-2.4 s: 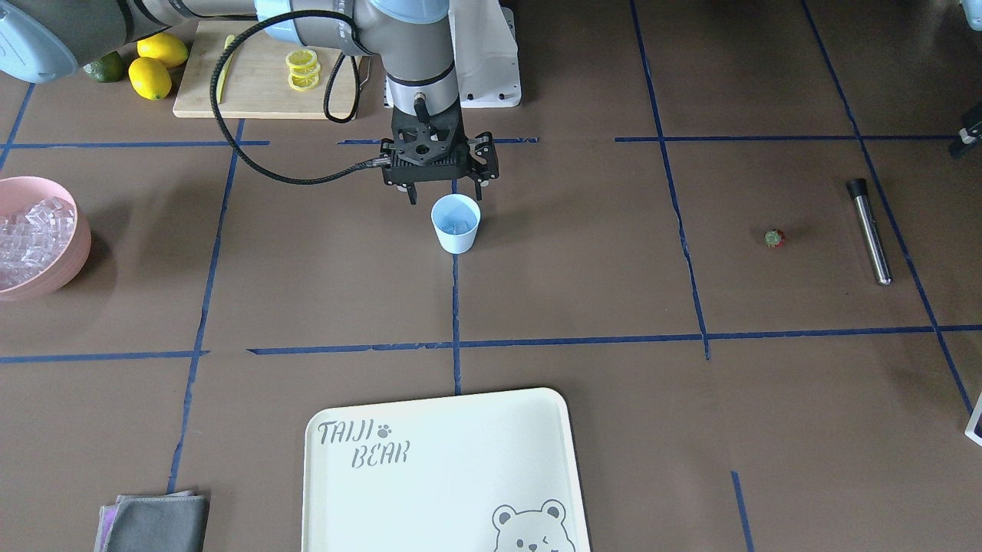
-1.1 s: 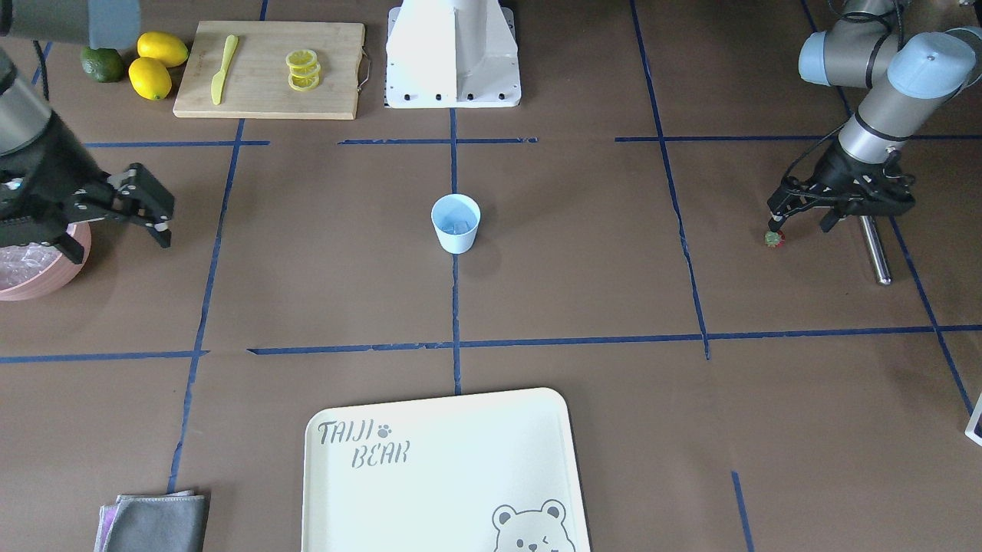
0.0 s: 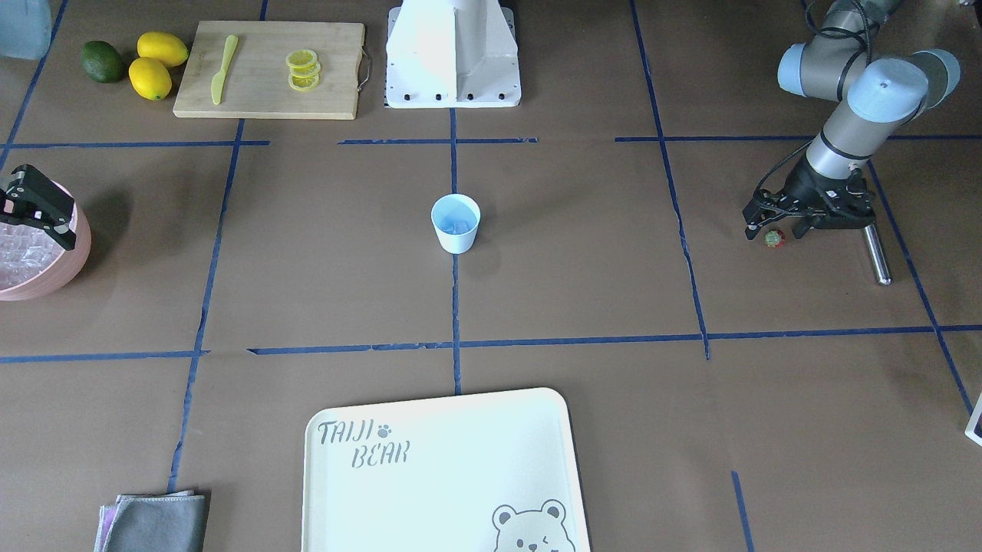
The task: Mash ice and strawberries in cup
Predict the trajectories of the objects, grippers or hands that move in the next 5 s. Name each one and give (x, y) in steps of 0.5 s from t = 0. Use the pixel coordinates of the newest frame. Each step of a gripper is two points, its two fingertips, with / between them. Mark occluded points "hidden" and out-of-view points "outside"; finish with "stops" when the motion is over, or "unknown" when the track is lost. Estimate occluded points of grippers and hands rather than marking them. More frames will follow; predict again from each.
strawberry: (775, 238) (770, 234) (766, 231) (761, 227) (658, 222) (549, 217) (459, 215) (461, 223) stops
robot's left gripper: (792, 238)/(749, 239) (788, 239)/(749, 240) (777, 241)/(761, 242) (759, 225)/(742, 226) (628, 201)/(607, 202) (493, 180)/(472, 179) (465, 217)/(445, 215) (462, 219)/(442, 217) (477, 215)/(429, 211) (492, 212)/(434, 205) (585, 234)/(527, 226)
robot's right gripper: (70, 245)/outside (69, 244)/outside (66, 243)/outside (19, 240)/outside outside outside outside outside outside outside outside

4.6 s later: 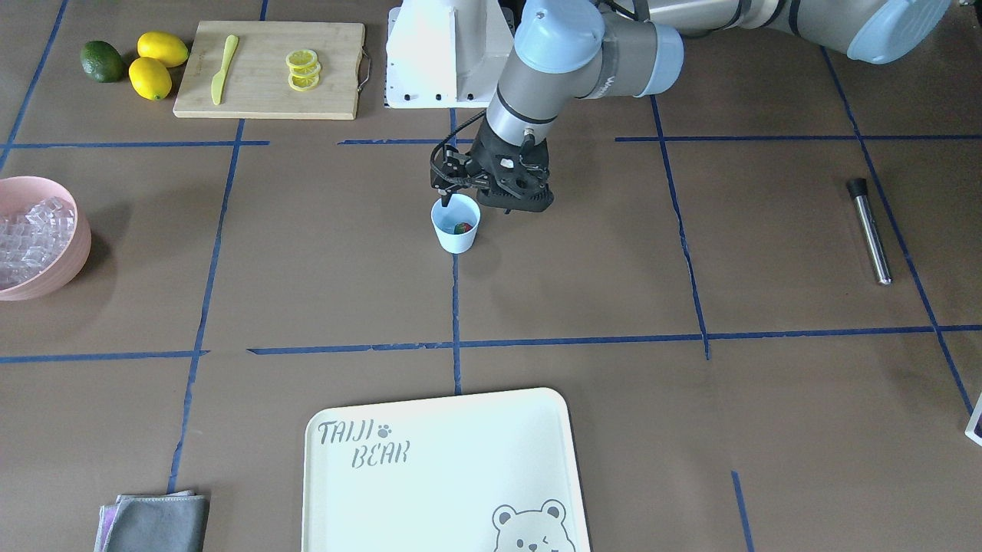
steel muddler with black tip: (870, 232) (870, 232) (870, 232) (870, 232) (870, 232) (870, 232) (870, 232) (870, 232) (870, 232) (868, 237) (841, 237)
robot's left gripper: (499, 213)/(441, 206) (607, 239)/(550, 229) (773, 263)/(717, 252) (908, 250)/(853, 242) (926, 259)/(876, 254) (925, 255)/(878, 254) (905, 252)/(859, 251) (895, 250)/(850, 248) (886, 252)/(852, 251) (874, 254)/(859, 253) (872, 269)/(855, 265)

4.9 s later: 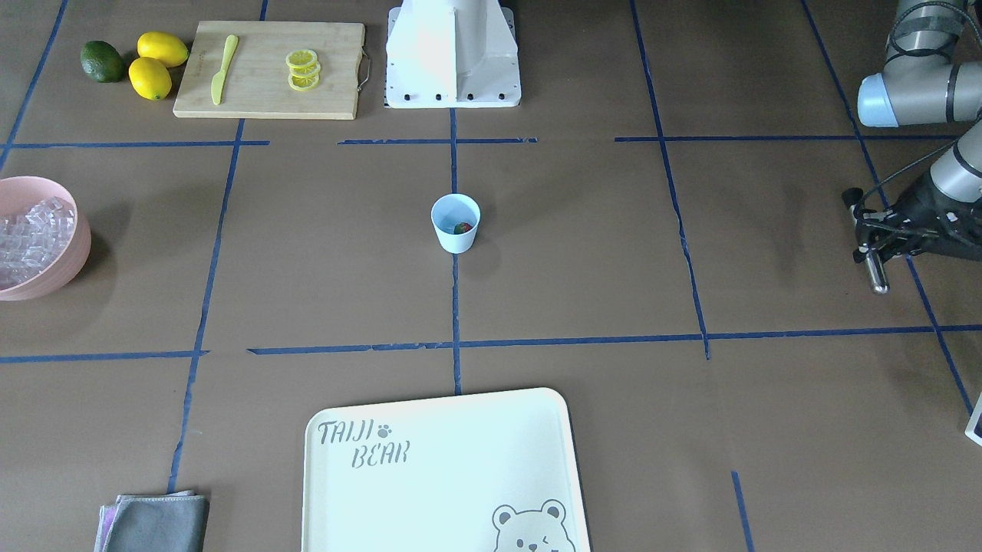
steel muddler with black tip: (867, 241) (773, 229) (679, 217) (570, 196) (490, 176) (481, 173) (472, 169) (469, 170) (467, 172) (464, 178) (461, 184)
robot's left gripper: (873, 264)/(857, 261) (827, 270)/(807, 262) (660, 237)/(640, 224) (539, 194)/(523, 178) (503, 192)/(489, 174) (517, 192)/(500, 176) (483, 175)/(467, 162) (471, 174)/(454, 160) (467, 179)/(451, 166) (462, 188)/(446, 175) (462, 192)/(447, 180)

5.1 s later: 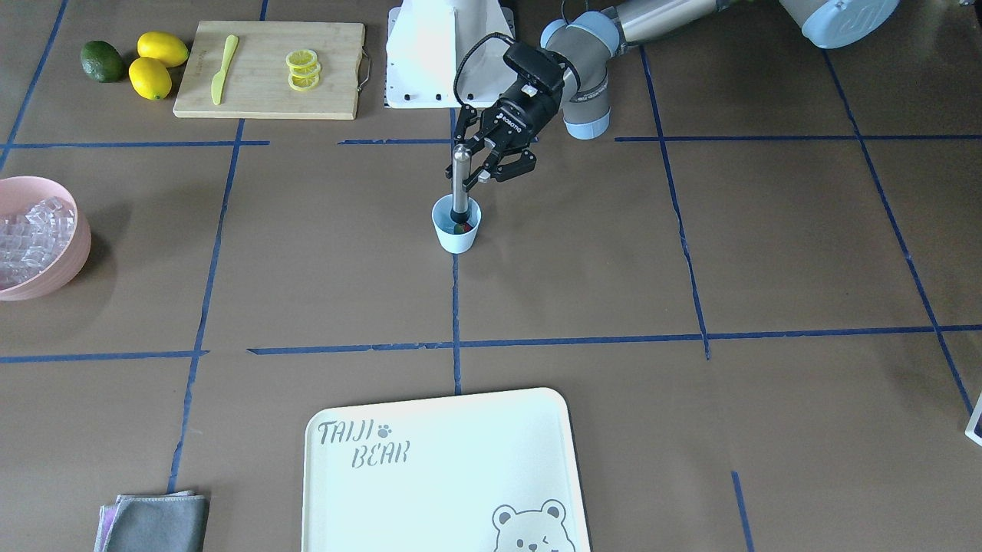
steel muddler with black tip: (460, 186) (458, 176) (468, 168) (504, 162) (570, 166) (682, 188) (794, 209) (854, 221) (874, 224) (875, 230) (874, 235)
robot's left gripper: (462, 192)/(446, 180) (460, 191)/(445, 179) (456, 162)/(440, 148) (477, 114)/(457, 98) (590, 204)/(572, 188) (750, 253)/(736, 245) (832, 243)/(822, 242) (859, 246)/(846, 244) (879, 246)/(865, 245) (888, 248)/(874, 248) (896, 247)/(870, 247)

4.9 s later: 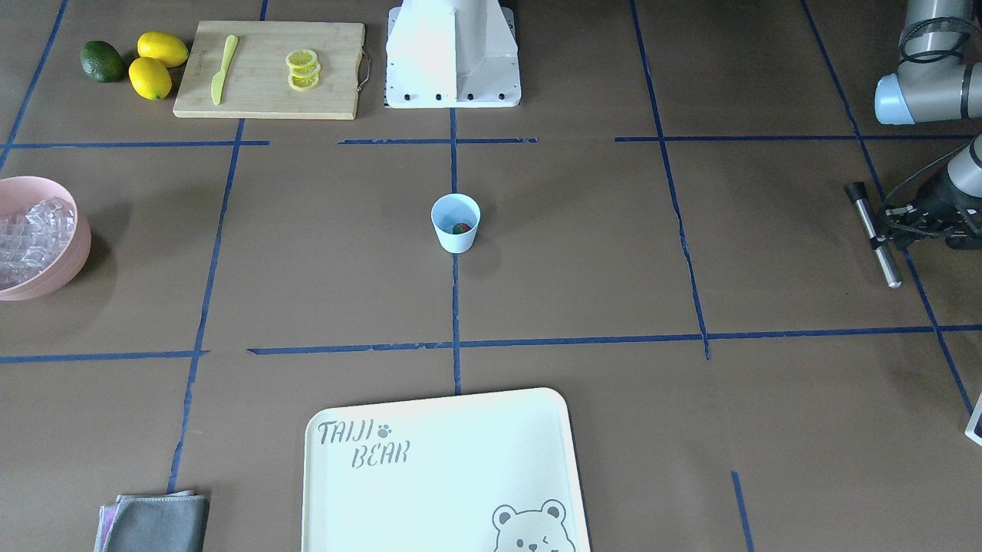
robot's left gripper: (890, 248)/(874, 248) (910, 245)/(863, 245) (926, 241)/(877, 235) outside/(977, 205) outside outside stops

